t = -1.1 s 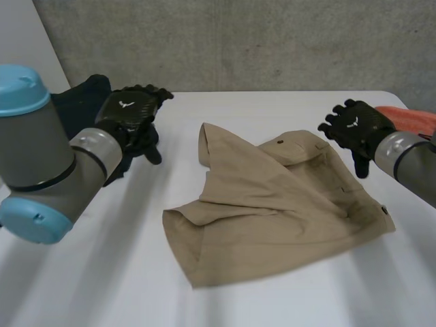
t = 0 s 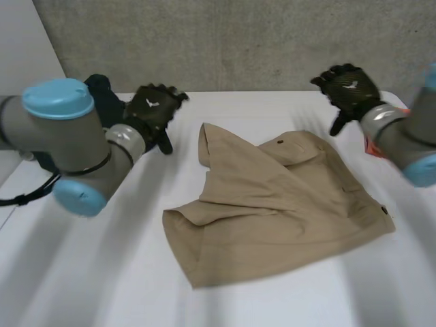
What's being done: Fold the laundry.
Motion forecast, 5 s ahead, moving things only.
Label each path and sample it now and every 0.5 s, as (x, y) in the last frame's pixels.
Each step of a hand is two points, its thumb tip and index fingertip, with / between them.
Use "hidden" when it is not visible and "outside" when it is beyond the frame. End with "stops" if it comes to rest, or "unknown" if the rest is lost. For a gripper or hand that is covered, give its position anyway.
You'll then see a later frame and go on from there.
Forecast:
khaki shorts: (270, 206) (267, 199) (264, 192) (264, 160) (269, 92) (267, 62) (245, 159) (250, 160) (249, 158) (240, 157) (255, 156)
left robot hand: (168, 151)/(186, 97) (178, 184)/(196, 141) (187, 218)/(205, 184) (193, 238)/(211, 210) outside outside (156, 194)/(162, 178) (157, 191)/(163, 176) (157, 188)/(162, 174) (157, 185)/(161, 172) (140, 155)/(144, 144)
right robot hand: (334, 133)/(313, 81) (340, 164)/(317, 123) (346, 195)/(322, 165) (350, 213)/(325, 190) outside outside (312, 159)/(297, 138) (333, 174)/(314, 128) (320, 207)/(301, 174) (302, 188)/(291, 168) (331, 139)/(321, 130)

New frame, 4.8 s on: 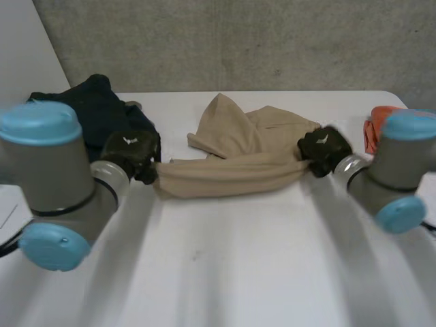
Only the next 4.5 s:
khaki shorts: (238, 151) (279, 162) (272, 199) (273, 199) (275, 198) (280, 196) (290, 194) (300, 192) (275, 138) (255, 94)
left robot hand: (153, 176)/(155, 164) (120, 123)/(128, 114) (167, 238)/(181, 183) (188, 246)/(197, 213) (186, 237)/(192, 220) (178, 224)/(184, 210) (210, 244)/(216, 229) (243, 263)/(248, 249) (185, 141)/(189, 129) (138, 44)/(142, 33)
right robot hand: (311, 167)/(302, 157) (361, 97)/(350, 90) (336, 157)/(326, 149) (343, 160)/(333, 152) (352, 158)/(343, 150) (362, 153)/(353, 144) (365, 151)/(356, 143) (369, 149)/(360, 142) (361, 90)/(353, 80) (356, 42)/(347, 31)

